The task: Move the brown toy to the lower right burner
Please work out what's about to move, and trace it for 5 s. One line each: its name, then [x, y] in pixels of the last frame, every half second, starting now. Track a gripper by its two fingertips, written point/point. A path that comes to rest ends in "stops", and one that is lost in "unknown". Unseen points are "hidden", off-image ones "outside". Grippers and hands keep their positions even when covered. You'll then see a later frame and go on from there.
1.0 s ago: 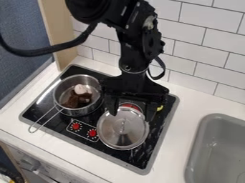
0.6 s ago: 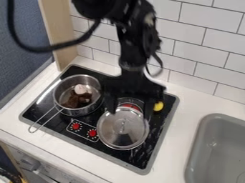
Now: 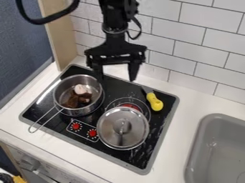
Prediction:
brown plush toy: [78, 97] [78, 97] [78, 98] [77, 98] [77, 99] [78, 99] [81, 95] [88, 86] [125, 106] [157, 132] [157, 139]
black robot gripper: [101, 79]/[132, 81] [83, 81]/[112, 77] [79, 84]/[103, 81] [75, 88]/[95, 86] [71, 92]/[87, 91] [75, 94]/[85, 92] [78, 90]/[88, 89] [84, 80]/[93, 78] [124, 98]/[134, 96] [158, 126]/[168, 125] [154, 130]/[170, 130]

